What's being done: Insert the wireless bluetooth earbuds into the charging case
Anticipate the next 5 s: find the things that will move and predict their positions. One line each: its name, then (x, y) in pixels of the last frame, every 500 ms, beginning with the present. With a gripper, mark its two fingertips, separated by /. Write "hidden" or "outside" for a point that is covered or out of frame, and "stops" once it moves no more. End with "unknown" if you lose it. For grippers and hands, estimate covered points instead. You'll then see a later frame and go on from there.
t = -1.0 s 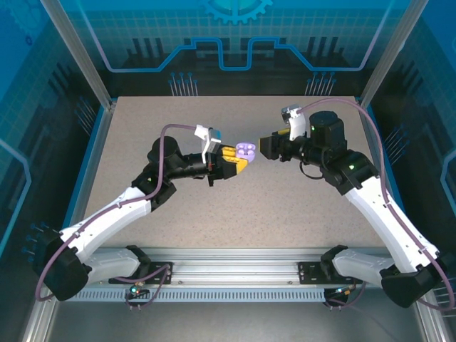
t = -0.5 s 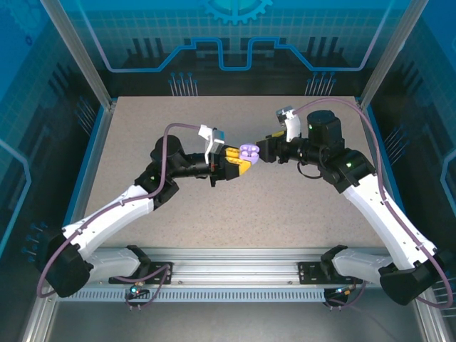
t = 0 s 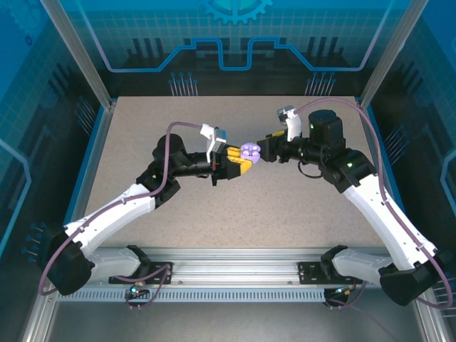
purple earbud charging case: (250, 153) (250, 152) (251, 152) (251, 159) (250, 171) (245, 178) stops
robot's left gripper: (250, 158)/(251, 162) (251, 156)/(252, 160) (250, 154)/(252, 157) (248, 164)/(251, 165) (248, 176)/(251, 176) (244, 182)/(247, 182) (241, 185)/(248, 183) (231, 181)/(247, 180) (199, 163)/(220, 163) (170, 162)/(195, 164) (154, 161)/(179, 162)
robot's right gripper: (255, 144)/(267, 138) (258, 142)/(270, 136) (271, 141)/(286, 138) (274, 141)/(289, 139) (275, 142)/(290, 140) (276, 143)/(291, 141) (277, 143)/(292, 141) (280, 146)/(296, 145) (294, 159)/(314, 159) (308, 165)/(334, 167) (308, 161)/(334, 162)

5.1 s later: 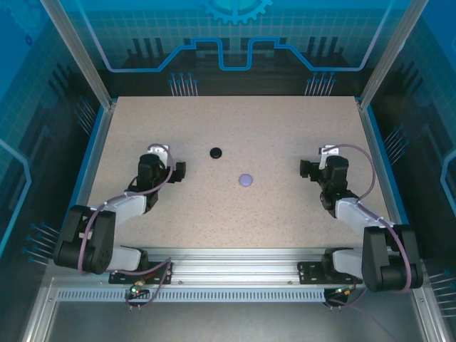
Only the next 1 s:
robot's right gripper: (307, 161)/(332, 161) (300, 157)/(325, 155) (294, 161)/(319, 158)

